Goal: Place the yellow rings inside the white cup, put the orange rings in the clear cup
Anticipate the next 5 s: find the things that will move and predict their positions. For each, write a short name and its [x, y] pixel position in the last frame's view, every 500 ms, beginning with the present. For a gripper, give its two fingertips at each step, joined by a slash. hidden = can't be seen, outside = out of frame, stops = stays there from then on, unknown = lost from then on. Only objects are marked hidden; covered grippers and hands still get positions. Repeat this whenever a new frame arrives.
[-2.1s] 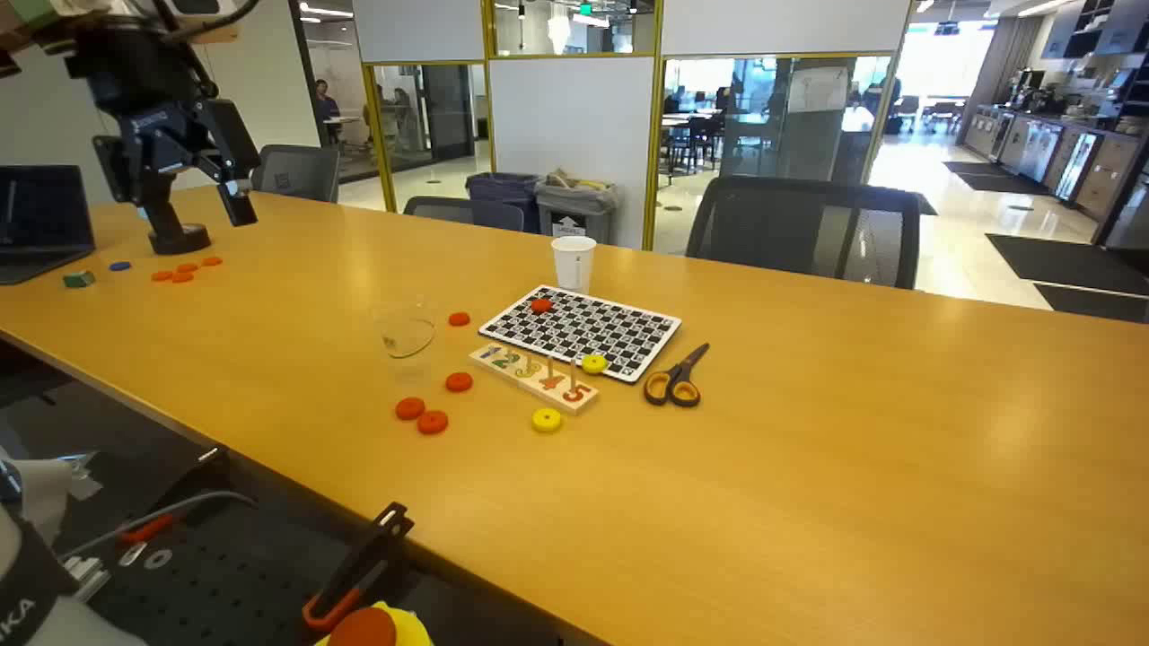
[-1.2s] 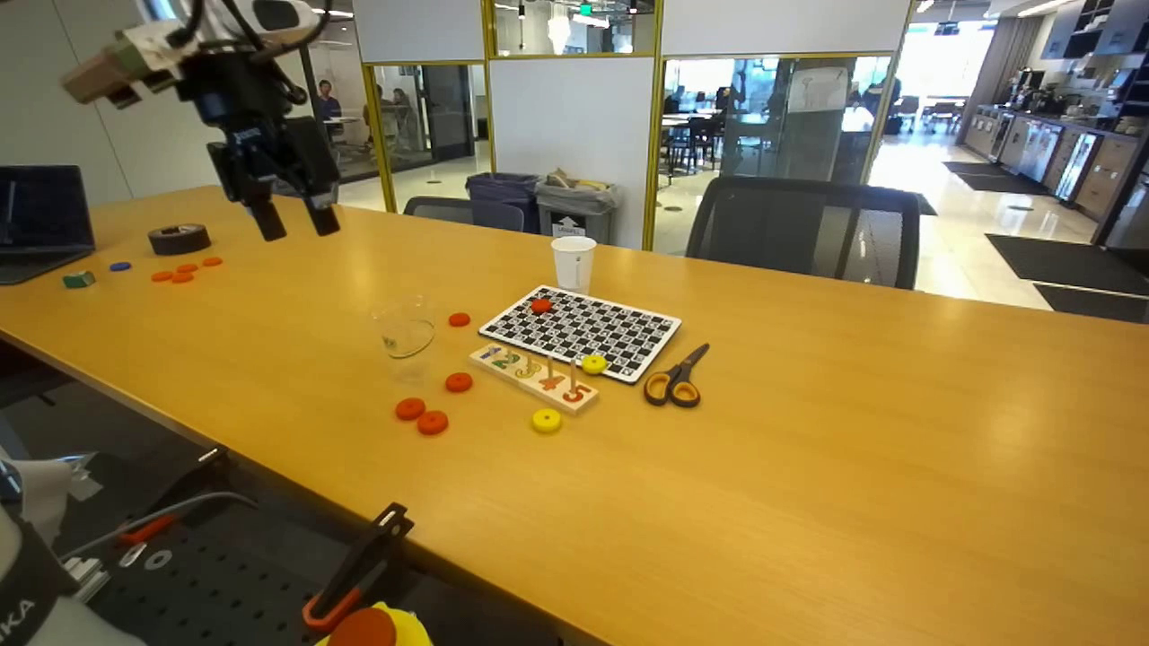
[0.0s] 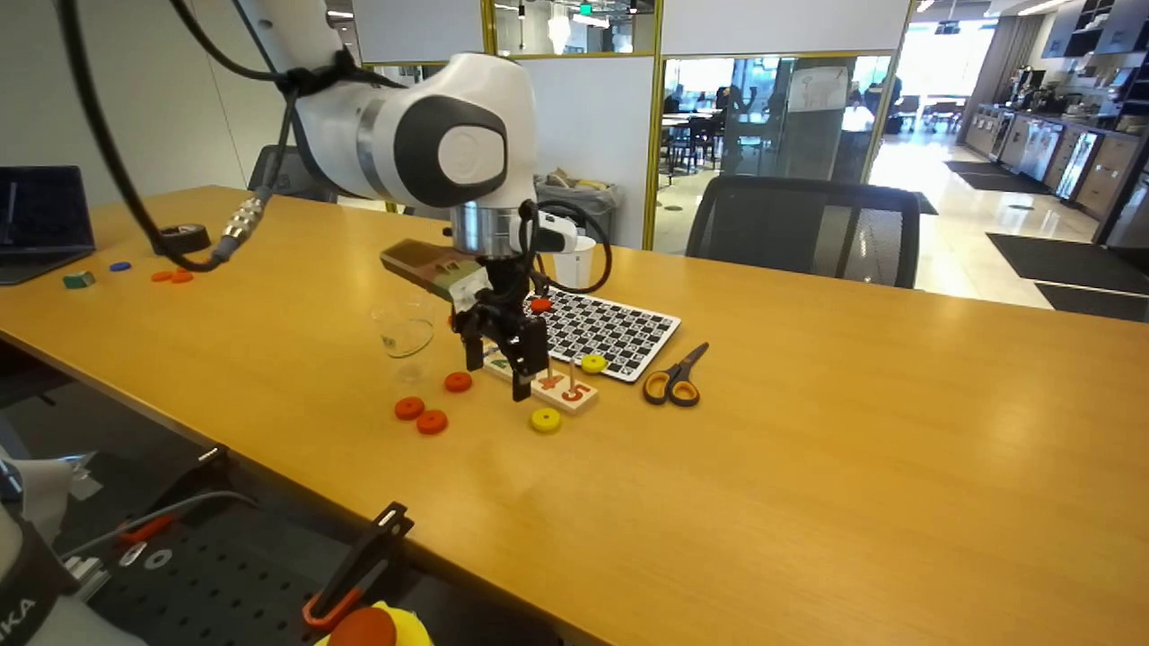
yellow ring: [546, 420] [546, 420] [546, 420] [546, 420] [546, 418] [551, 400] [532, 296] [505, 234] [526, 223] [557, 225] [560, 230]
gripper: [520, 397]/[476, 370] [558, 418]/[512, 388] [572, 434]/[525, 403] [573, 436]/[526, 405] [565, 436]/[534, 415] [564, 414]/[543, 401] [553, 302]/[533, 296] [508, 228]/[493, 222] [541, 234]/[528, 229] [568, 226]/[556, 222] [577, 235]/[566, 231]

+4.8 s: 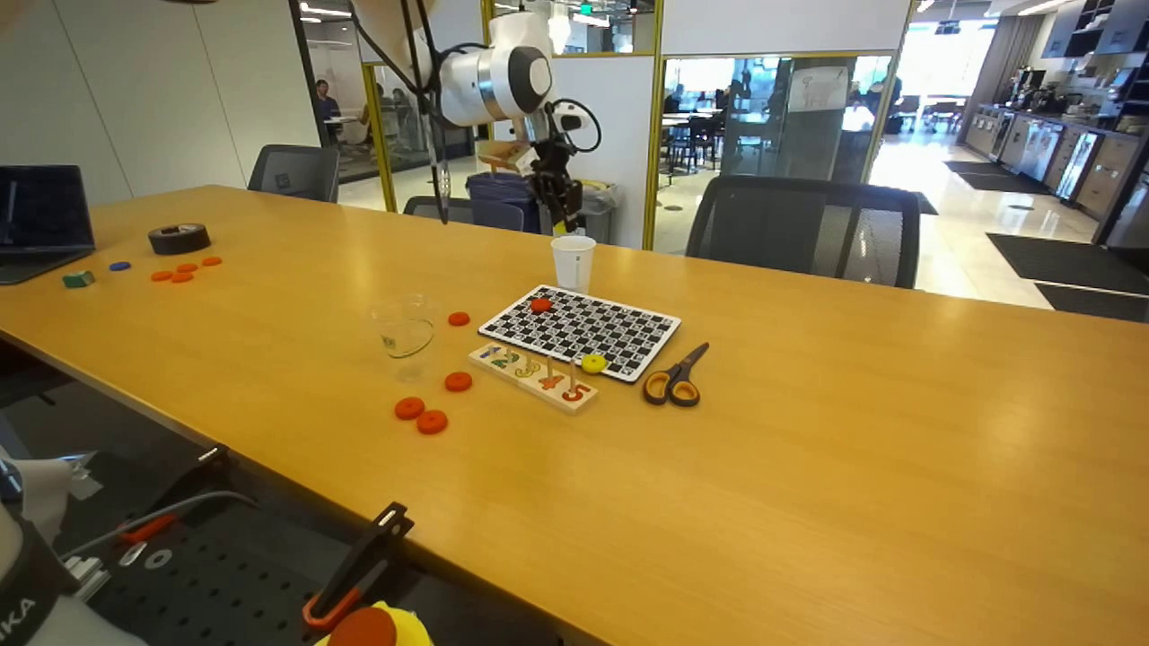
gripper: [573, 230]/[561, 226] [584, 238]/[566, 231] [586, 243]/[562, 235] [586, 246]/[556, 240] [611, 294]/[571, 281] [606, 366]/[560, 345] [599, 374]/[553, 354] [602, 373]/[557, 352] [607, 378]/[564, 357] [613, 376]/[572, 355] [601, 373]/[583, 363]

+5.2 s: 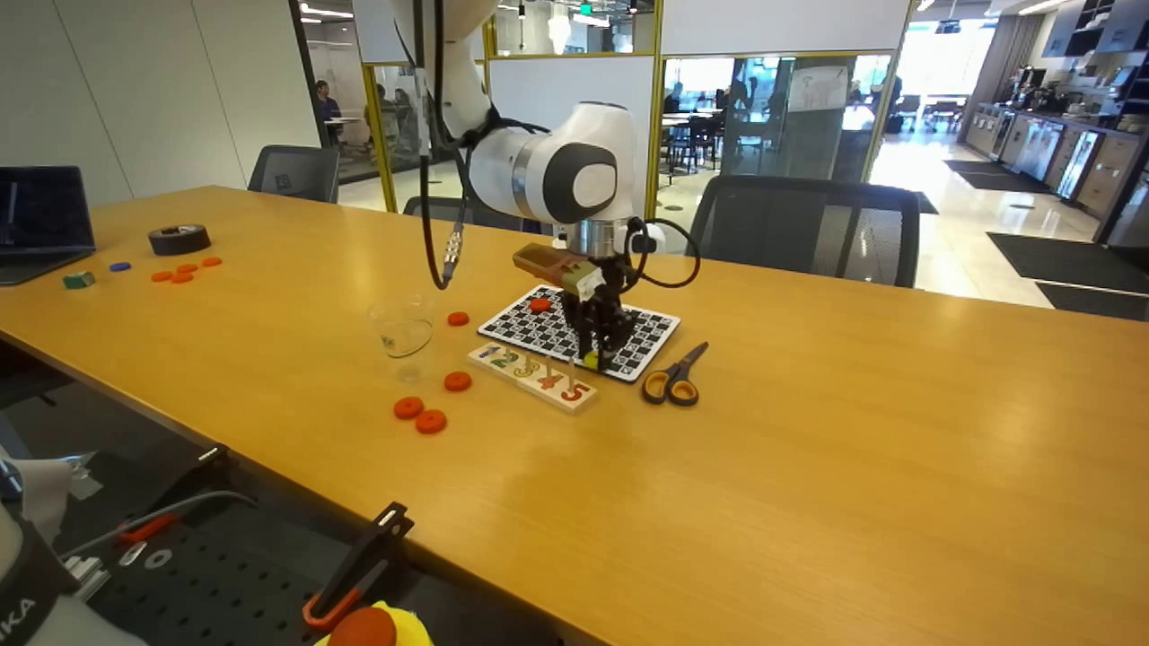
yellow ring: [594, 361] [581, 293] [576, 269] [573, 247] [573, 238] [574, 240] hidden hidden hidden hidden hidden
gripper: [603, 369]/[586, 360] [590, 301]/[575, 291] [581, 256]/[567, 247] [580, 244]/[566, 236] [580, 244]/[567, 236] [588, 246]/[568, 234] [585, 247]/[557, 231] [551, 270]/[523, 253] [536, 310]/[509, 293] [547, 314]/[520, 296] [555, 317]/[528, 300]

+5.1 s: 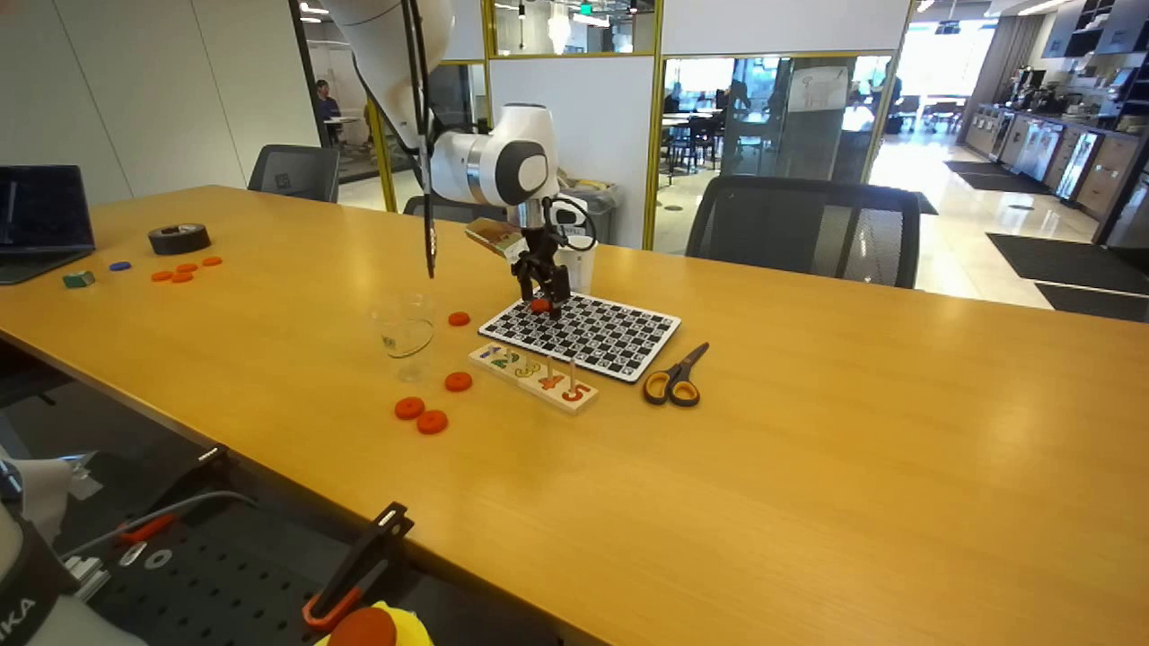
orange ring: [540, 305] [540, 305] [532, 305] [503, 296] [440, 285] [399, 290] [408, 330] [415, 370] stops
gripper: [556, 317]/[529, 300] [559, 314]/[539, 302] [547, 318]/[534, 312] [524, 295]/[510, 290] [450, 291]/[433, 285] [408, 296]/[390, 288] [416, 303]/[396, 294] [433, 287]/[391, 273] [430, 253]/[384, 245] [458, 294]/[412, 289] [485, 312]/[441, 307]

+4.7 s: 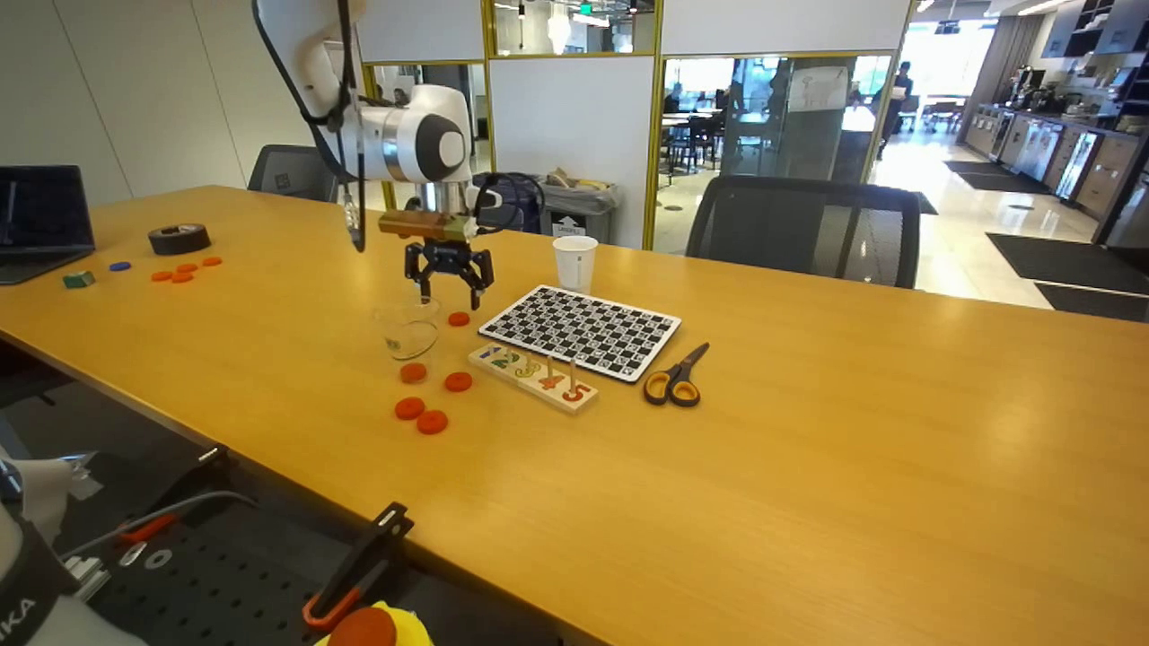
orange ring: [458, 319] [458, 319] [458, 319] [458, 319] [458, 319] [454, 311] [426, 278] [387, 259] [388, 267] [401, 292] [418, 347]
gripper: [474, 307]/[429, 302] [487, 312]/[444, 307] [482, 314]/[439, 309] [480, 315]/[437, 310] [473, 320]/[444, 317] [473, 317]/[454, 314] [448, 278]/[427, 276] [398, 264]/[374, 261] [405, 266]/[382, 262] [417, 297]/[395, 292] [426, 311]/[394, 303]

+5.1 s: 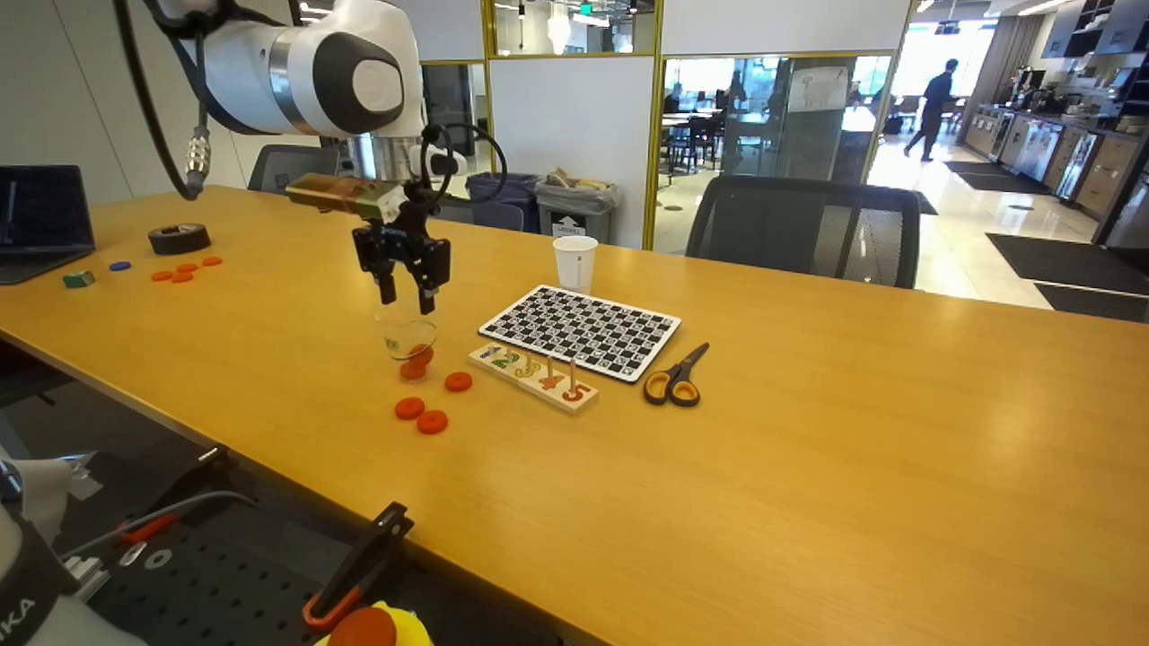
gripper: [428, 311]/[392, 302] [434, 289]/[376, 281] [455, 284]/[382, 285] [479, 311]/[410, 323] [476, 340]/[412, 354] [466, 362]/[406, 379] [466, 366]/[409, 385] [473, 366]/[418, 386] [477, 369]/[422, 390] stops

